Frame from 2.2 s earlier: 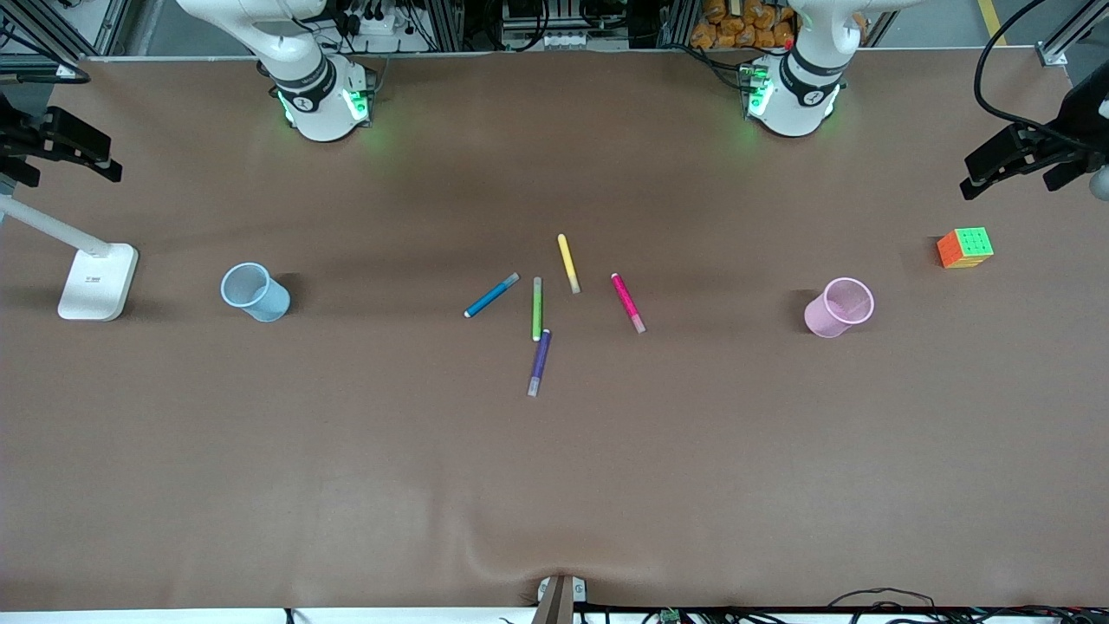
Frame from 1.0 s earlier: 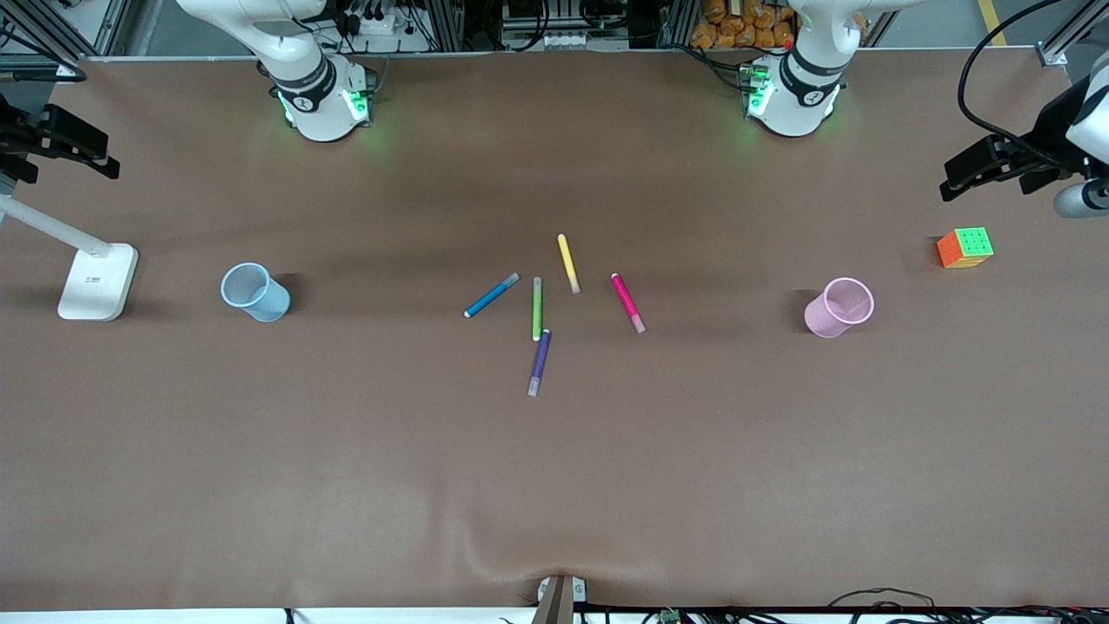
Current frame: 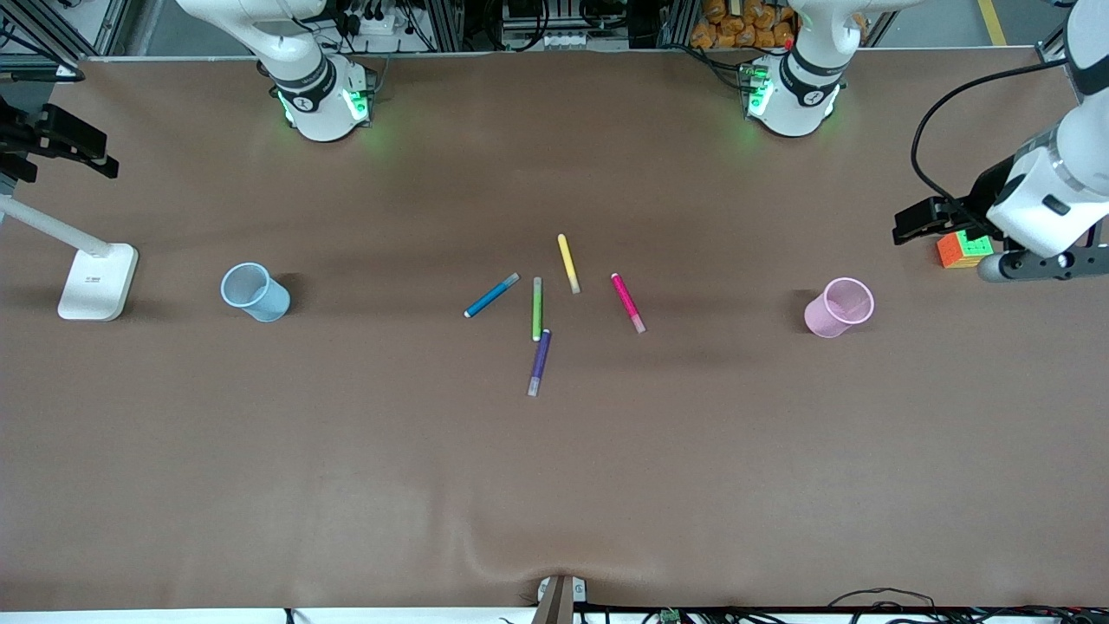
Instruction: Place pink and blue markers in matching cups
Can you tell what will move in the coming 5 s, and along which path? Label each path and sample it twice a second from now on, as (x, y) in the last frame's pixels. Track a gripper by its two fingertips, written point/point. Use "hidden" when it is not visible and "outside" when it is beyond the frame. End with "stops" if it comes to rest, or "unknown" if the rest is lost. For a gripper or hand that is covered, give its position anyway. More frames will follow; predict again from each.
robot's left gripper: (900, 242)/(968, 238) (875, 258)/(936, 253) (842, 268)/(899, 264) (809, 274)/(864, 264) (754, 274)/(807, 261) (718, 274)/(770, 261) (669, 298)/(715, 283) (647, 313)/(690, 297) (634, 322)/(675, 303) (625, 327)/(665, 307) (622, 328)/(661, 308)
robot's right gripper: (38, 175)/(114, 171) (38, 175)/(114, 171) (39, 175)/(115, 171) (40, 175)/(116, 170) (40, 174)/(115, 170) (42, 175)/(117, 170) (64, 193)/(136, 187) (66, 198)/(138, 193) (66, 198)/(137, 193) (122, 221)/(184, 217) (139, 233)/(200, 230)

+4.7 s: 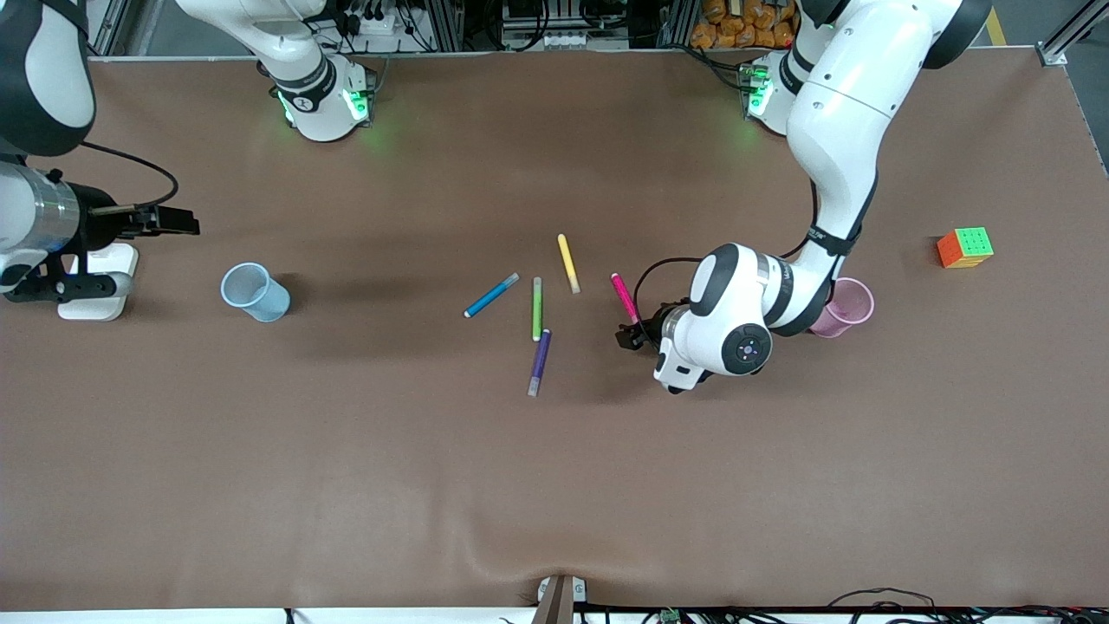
pink marker: (627, 302) (627, 302) (627, 302) (627, 302) (626, 303) (627, 306) (648, 321) (689, 331) (743, 336) (807, 308) (870, 281)
robot's left gripper: (623, 329)/(661, 309) (623, 326)/(661, 306) (617, 321)/(655, 301) (621, 319)/(646, 306) (625, 317)/(634, 311) (627, 318)/(636, 313) (647, 333)/(657, 327) (691, 348)/(702, 342) (752, 352)/(765, 348) (822, 316)/(837, 314) (884, 295)/(900, 292)
robot's right gripper: (134, 232)/(195, 227) (162, 225)/(222, 232) (213, 236)/(266, 256) (262, 233)/(311, 258) (328, 227)/(368, 259) (377, 231)/(408, 267) (415, 232)/(440, 269) (450, 236)/(472, 271) (479, 238)/(497, 273) (497, 250)/(510, 284) (506, 261)/(515, 288)

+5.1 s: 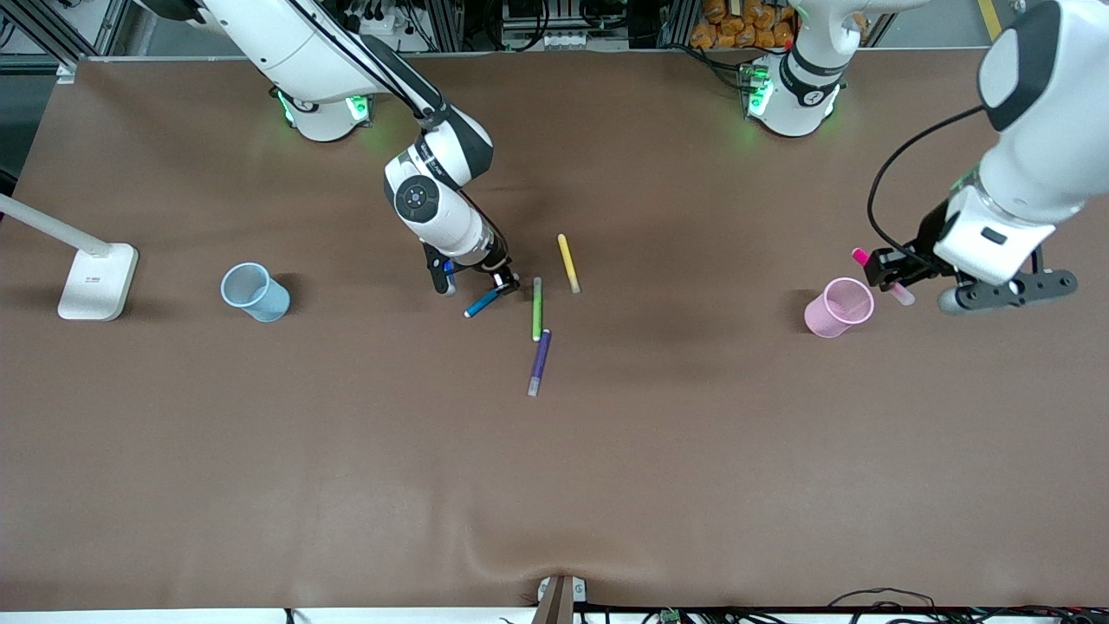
pink marker: (882, 276) (874, 288) (866, 301) (858, 313) (853, 313) (848, 313) stops
blue marker: (490, 295) (472, 287) (454, 279) (436, 271) (379, 270) (319, 269) (260, 269) (252, 272) (250, 272) (258, 279) (258, 286)
robot's left gripper: (883, 291)/(899, 288) (866, 295)/(880, 293) (867, 309)/(880, 307) (869, 323)/(881, 321) (853, 323)/(888, 318) (883, 315)/(944, 307) (930, 276)/(1002, 265) (955, 245)/(1032, 234) (951, 214)/(1032, 206) (944, 190)/(1024, 184) (949, 192)/(1029, 186)
robot's right gripper: (507, 264)/(516, 287) (514, 273)/(516, 279) (508, 266)/(511, 273) (462, 250)/(466, 257) (378, 238)/(384, 244) (320, 236)/(326, 243) (280, 230)/(285, 237) (266, 235)/(271, 241) (265, 235)/(269, 241) (269, 235)/(273, 242) (248, 235)/(268, 265)

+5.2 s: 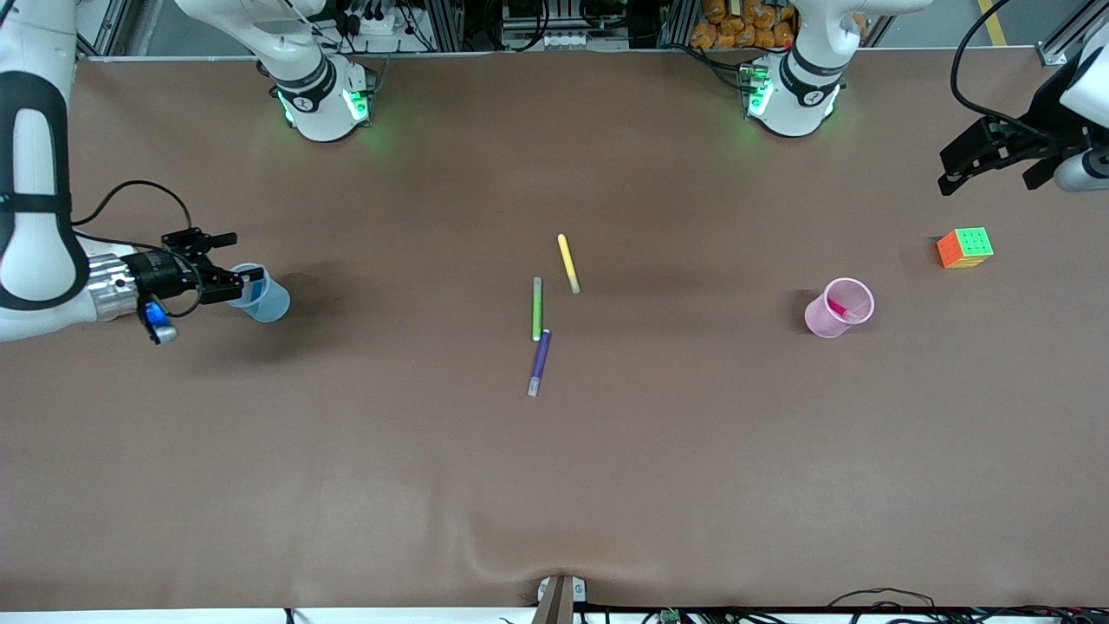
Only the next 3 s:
robot's right gripper: (237, 239)/(262, 271) (207, 242)/(253, 262) (154, 225)/(206, 243) (104, 209)/(163, 224) (91, 189)/(155, 197) (83, 191)/(151, 188) (62, 196)/(137, 185)

